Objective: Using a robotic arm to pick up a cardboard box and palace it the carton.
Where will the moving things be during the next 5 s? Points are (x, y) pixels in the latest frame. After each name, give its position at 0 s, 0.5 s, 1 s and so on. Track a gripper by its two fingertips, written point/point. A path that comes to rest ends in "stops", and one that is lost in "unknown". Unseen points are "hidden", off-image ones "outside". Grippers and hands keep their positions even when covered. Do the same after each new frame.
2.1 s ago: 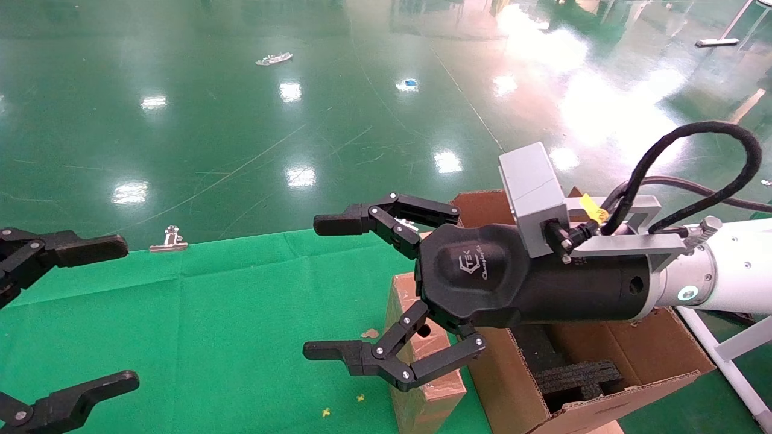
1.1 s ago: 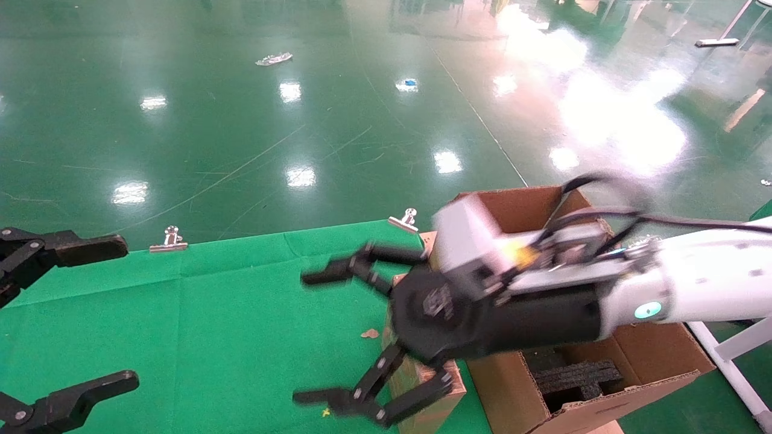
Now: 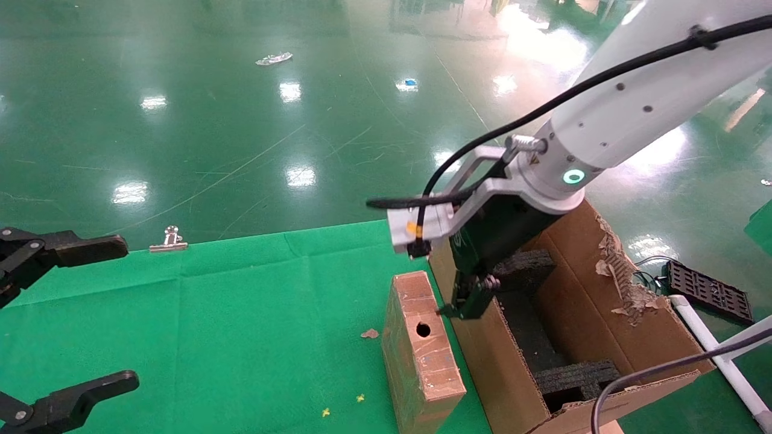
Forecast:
small taped cardboard box: (422, 353) (422, 353) (422, 353) (422, 353) (429, 352) (434, 351) (435, 345) (492, 325) (549, 305) (606, 286) (591, 304)
robot's left gripper: outside/(28, 305) outside/(28, 305) outside/(28, 305) outside/(28, 305) outside/(28, 305) (41, 429)/(37, 310) (60, 397)/(55, 326) (67, 368)/(65, 348) (67, 361)/(67, 354) (67, 365)/(66, 350) (63, 388)/(59, 332)
robot's right gripper: (428, 325)/(415, 268) (447, 359)/(431, 301) (429, 349)/(446, 300) (405, 351)/(439, 319) (418, 360)/(450, 326) (428, 368)/(454, 337) (426, 322)/(439, 308) (493, 150)/(502, 145) (588, 202)/(597, 198) (605, 270)/(614, 267) (593, 302)/(601, 300)

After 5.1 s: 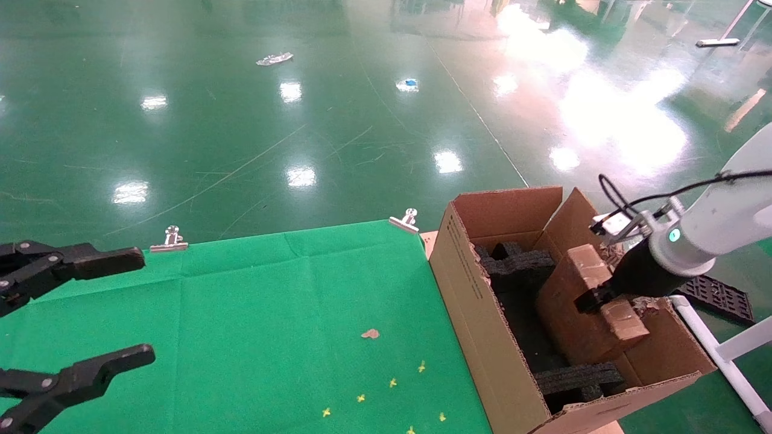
small taped cardboard box: (589, 307) (579, 317) (579, 313) (569, 317) (552, 328) stops
robot's left gripper: (60, 396)/(56, 327) (42, 428)/(37, 310) outside/(28, 305) stops
robot's right gripper: (589, 309)/(597, 306) (573, 321)/(579, 320) (576, 314)/(583, 312) (572, 295)/(589, 289) (562, 196)/(593, 185) (548, 138)/(585, 120) (459, 172)/(487, 148) (386, 217)/(407, 180) (338, 273)/(352, 213) (322, 346)/(326, 251) (322, 358)/(325, 257)

